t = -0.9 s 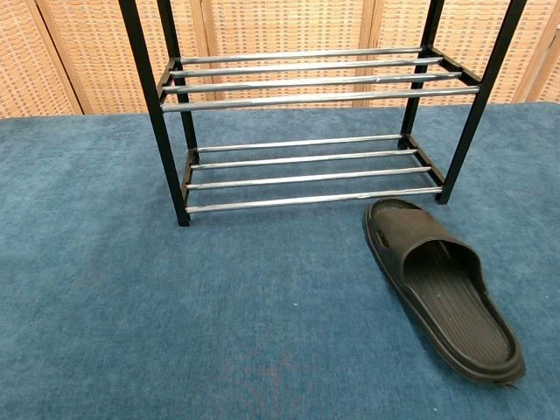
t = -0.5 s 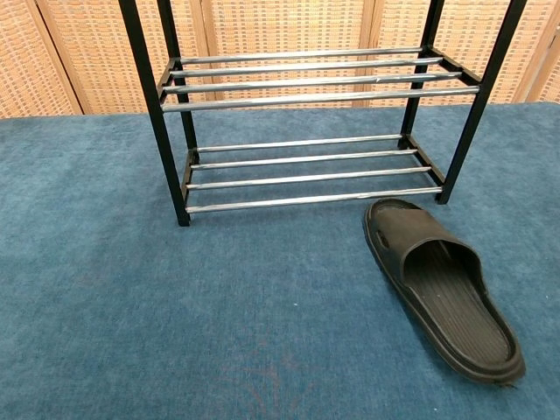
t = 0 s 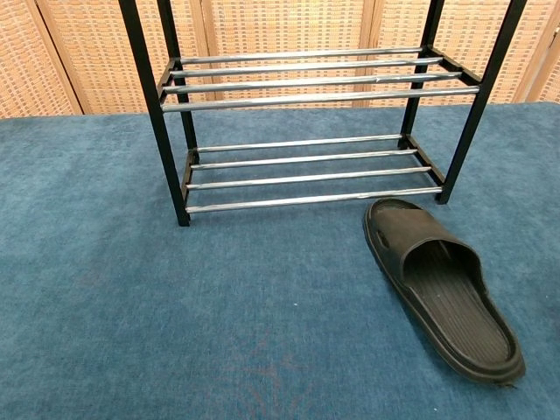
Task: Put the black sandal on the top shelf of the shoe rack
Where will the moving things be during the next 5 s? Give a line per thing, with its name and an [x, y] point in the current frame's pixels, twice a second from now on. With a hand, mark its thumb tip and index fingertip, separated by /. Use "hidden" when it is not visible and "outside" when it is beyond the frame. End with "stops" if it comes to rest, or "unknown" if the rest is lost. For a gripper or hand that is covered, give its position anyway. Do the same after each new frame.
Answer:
black sandal: [442, 287] [442, 287] [425, 293] [423, 292] [423, 292] [423, 293] [436, 297] [476, 280] [453, 185] [398, 88] [385, 45]
five-fingered robot hand: outside [558, 394]/[554, 332] [499, 382]/[452, 322] [463, 380]/[340, 275] [482, 359]/[351, 311] [490, 351]/[363, 317] [490, 361]/[387, 328] [546, 363]/[428, 322] [540, 252]/[407, 230] [464, 139]/[359, 130] [440, 86]/[345, 75]

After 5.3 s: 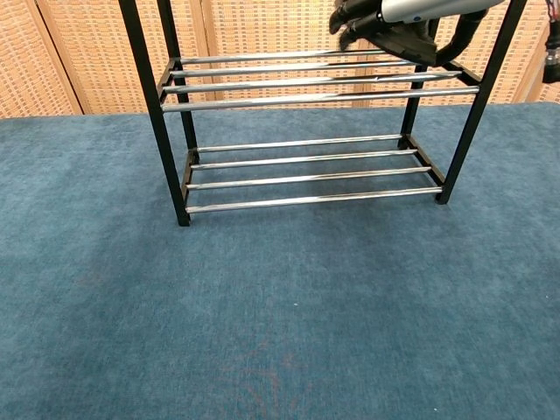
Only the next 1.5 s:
black sandal: [385, 26] [372, 53] [371, 58] [371, 58]
five-fingered robot hand: [435, 61]/[342, 49] [482, 96]/[352, 50] [536, 128]/[396, 46] outside

